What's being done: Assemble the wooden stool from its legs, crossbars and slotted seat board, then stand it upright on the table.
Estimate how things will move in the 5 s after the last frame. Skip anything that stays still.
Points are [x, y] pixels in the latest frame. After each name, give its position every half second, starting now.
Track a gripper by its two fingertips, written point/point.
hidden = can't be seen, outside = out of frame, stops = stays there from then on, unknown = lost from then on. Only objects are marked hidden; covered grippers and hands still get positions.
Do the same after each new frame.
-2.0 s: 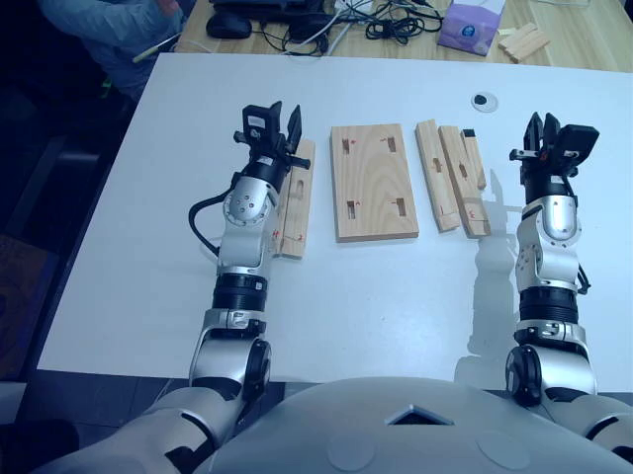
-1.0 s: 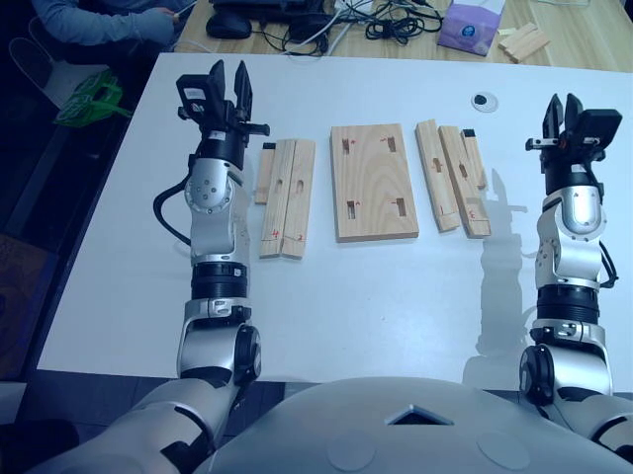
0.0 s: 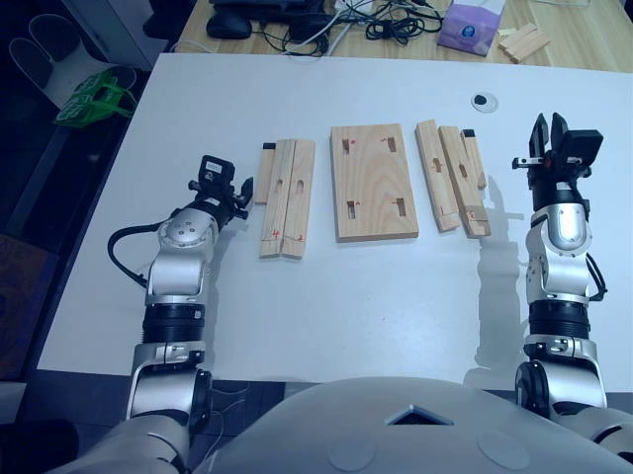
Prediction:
short wooden crossbar with black tip: [265, 174] [266, 176] [265, 177] [266, 178] [267, 179] [268, 180] [267, 180] [258, 162] [241, 78] [312, 33] [336, 36]
wooden leg marked 4: [278, 199] [279, 199] [279, 199] [284, 199] [291, 199] [298, 199] stops
wooden leg marked 2: [299, 199] [300, 199] [300, 199] [305, 198] [311, 197] [318, 196] stops
left gripper: [228, 175]/[252, 177] [237, 192]/[261, 196] [226, 191]/[250, 196] [231, 195]/[260, 201] [241, 201]/[274, 207] [251, 206]/[289, 213] [249, 202]/[276, 206] [240, 182]/[259, 184] [225, 107]/[247, 109] [288, 65]/[312, 69] [312, 66]/[336, 69]
right gripper: [541, 113]/[555, 113] [550, 118]/[564, 118] [553, 127]/[567, 127] [556, 129]/[570, 130] [558, 131]/[572, 132] [561, 132]/[575, 134] [560, 128]/[574, 130] [554, 114]/[573, 113] [505, 71]/[537, 47] [377, 59]/[369, 5] [325, 43]/[307, 2]

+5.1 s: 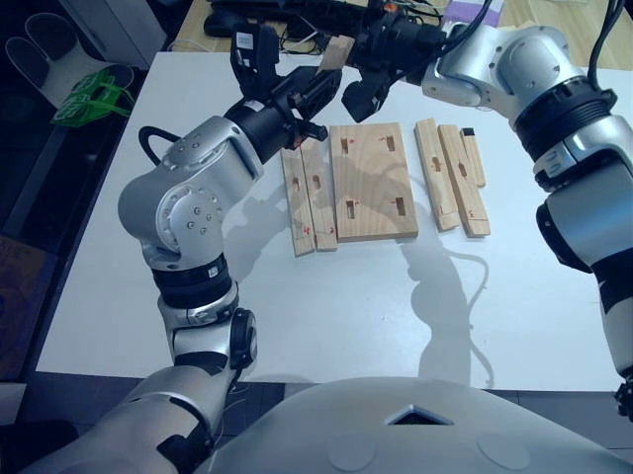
short wooden crossbar with black tip: [341, 37] [336, 35] [333, 24] hidden [586, 87] [579, 114] [522, 138] [514, 139] [506, 140] [498, 140] [496, 141]
left gripper: [316, 66]/[341, 69] [315, 54]/[340, 58] [270, 28]/[329, 30] [229, 24]/[308, 25] [253, 63]/[311, 64] [254, 69]/[311, 66] [259, 67]/[315, 64] [262, 67]/[317, 63] [264, 66]/[319, 62] [267, 65]/[321, 61] [270, 69]/[323, 66]
right gripper: [315, 39]/[295, 2] [318, 34]/[308, 16] [381, 10]/[379, 0] [523, 23]/[531, 15] [592, 69]/[595, 51] [584, 100]/[586, 83] [525, 127]/[524, 113] [517, 128]/[515, 114] [508, 129]/[506, 115] [500, 130]/[497, 117] [502, 105]/[512, 95]

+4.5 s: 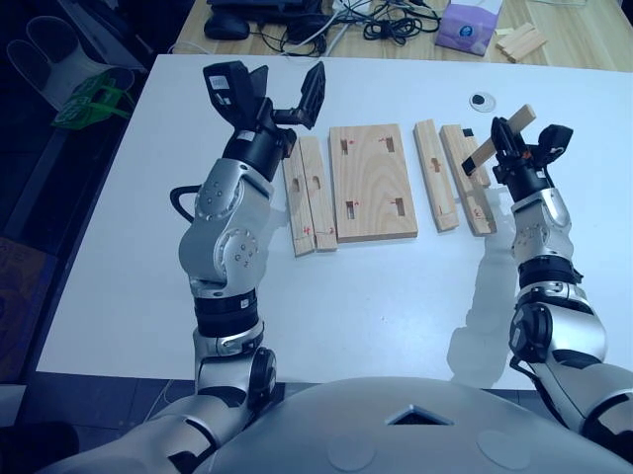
short wooden crossbar with black tip: [498, 140] [496, 141] [493, 141] [491, 141] [488, 141] [484, 141] [486, 141] [487, 139] [479, 133] [483, 130] [485, 129]
wooden leg marked 3: [469, 180] [469, 179] [470, 179] [471, 179] [470, 177] [469, 176] [469, 176] [469, 174] [466, 167] stops
left gripper: [267, 65]/[321, 61] [270, 69]/[323, 66] [272, 74]/[325, 70] [275, 78]/[326, 75] [278, 90]/[329, 88] [283, 97]/[332, 95] [282, 104]/[330, 102] [284, 111]/[333, 110] [298, 119]/[346, 119] stops
right gripper: [500, 130]/[497, 117] [502, 105]/[512, 95] [504, 79]/[527, 73] [506, 53]/[542, 51] [549, 2]/[590, 3] [530, 5]/[570, 7] [510, 84]/[548, 82] [494, 156]/[526, 150] [485, 139]/[506, 134] [483, 134]/[498, 131] [481, 129]/[495, 126]

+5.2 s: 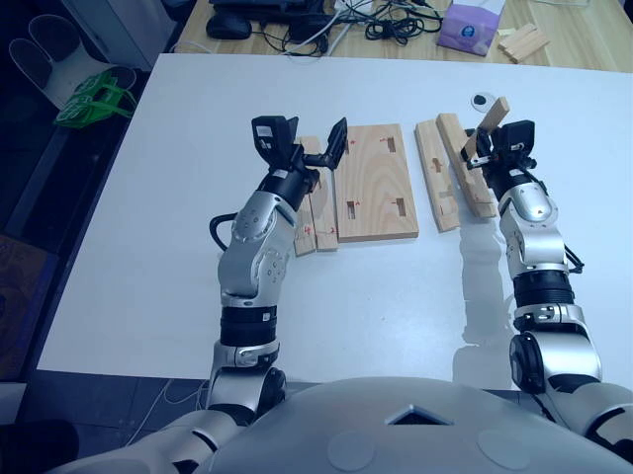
short wooden crossbar with black tip: [485, 129] [491, 121] [463, 105] [435, 89] [419, 90] [422, 84] [429, 58] [380, 89] [380, 137] [375, 135] [368, 127]
wooden leg marked 3: [466, 165] [472, 156] [434, 148] [396, 140] [377, 135] [371, 117] [372, 100] [315, 81] [318, 126] [314, 118] [305, 110]
slotted wooden seat board: [373, 182] [373, 182] [373, 182] [373, 182] [373, 182] [373, 182] [373, 182] [373, 182] [373, 182] [369, 178] [366, 158]
left gripper: [298, 117]/[345, 117] [295, 109]/[343, 110] [325, 96]/[365, 88] [356, 83]/[388, 66] [351, 76]/[374, 61] [339, 69]/[360, 54] [337, 49]/[358, 34] [289, 34]/[314, 25] [294, 77]/[319, 72] [292, 68]/[318, 62] [283, 60]/[308, 54]
right gripper: [479, 128]/[494, 126] [486, 118]/[500, 120] [455, 105]/[473, 107] [424, 92]/[447, 93] [408, 94]/[435, 94] [411, 85]/[440, 87] [392, 115]/[417, 97] [413, 185]/[440, 156] [425, 236]/[430, 227] [382, 240]/[381, 233] [342, 211]/[340, 205]

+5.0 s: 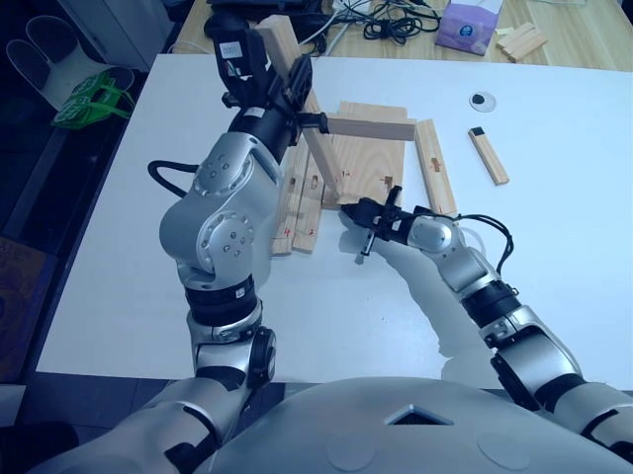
short wooden crossbar with black tip: [368, 127] [366, 119] [384, 143] [388, 145] [392, 146] stops
wooden leg marked 4: [291, 195] [294, 195] hidden hidden hidden hidden hidden [292, 194] [287, 182] stops
wooden leg marked 3: [305, 110] [309, 110] [327, 121] [332, 124] [336, 125] stops
slotted wooden seat board: [366, 158] [369, 158] [376, 161] [384, 163] [390, 165] stops
left gripper: [283, 60]/[308, 54] [287, 60]/[310, 56] [312, 80]/[335, 78] [316, 84]/[340, 82] [318, 76]/[344, 75] [306, 50]/[340, 54] [282, 149]/[312, 166] [257, 223]/[285, 250] [235, 209]/[267, 232] [246, 209]/[277, 225] [269, 202]/[299, 210]
right gripper: [342, 211]/[340, 205] [405, 252]/[403, 245] [412, 249]/[410, 242] [414, 246]/[412, 239] [414, 243]/[412, 237] [411, 241]/[409, 235] [413, 241]/[413, 234] [415, 241]/[415, 234] [415, 241]/[415, 234] [414, 239]/[414, 232] [410, 237]/[410, 230]

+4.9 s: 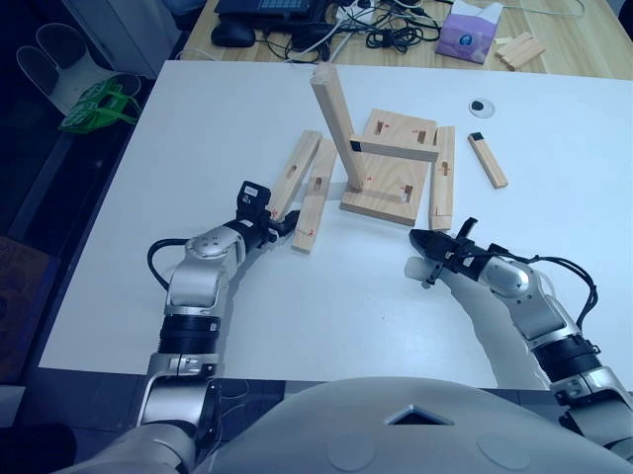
short wooden crossbar with black tip: [395, 148] [395, 147] [395, 147] [396, 146] [396, 146] [396, 146] [396, 146] [396, 146] [401, 147] [414, 148] [427, 150]
wooden leg marked 4: [291, 180] hidden hidden hidden [306, 3] [318, 5] [293, 4] [456, 24] [549, 56] [537, 107] [524, 158]
wooden leg marked 3: [339, 128] [339, 127] [339, 126] [338, 124] [338, 124] [338, 124] [338, 124] [340, 124] [346, 127] [359, 132] [372, 138]
wooden leg marked 1: [443, 179] [446, 176] [449, 173] stops
slotted wooden seat board: [390, 166] [390, 165] [390, 164] [391, 163] [391, 163] [391, 163] [391, 163] [391, 163] [393, 163] [399, 164] [405, 165]
left gripper: [269, 202]/[299, 210] outside outside outside [287, 0]/[356, 0] [292, 0]/[374, 0] [282, 0]/[356, 0] [302, 73]/[350, 104] [323, 122]/[355, 171] [343, 136]/[376, 184] [363, 149]/[397, 198]
right gripper: [410, 237]/[410, 230] outside outside outside outside outside outside outside [597, 21]/[601, 18] [575, 75]/[576, 63] [554, 128]/[552, 109]

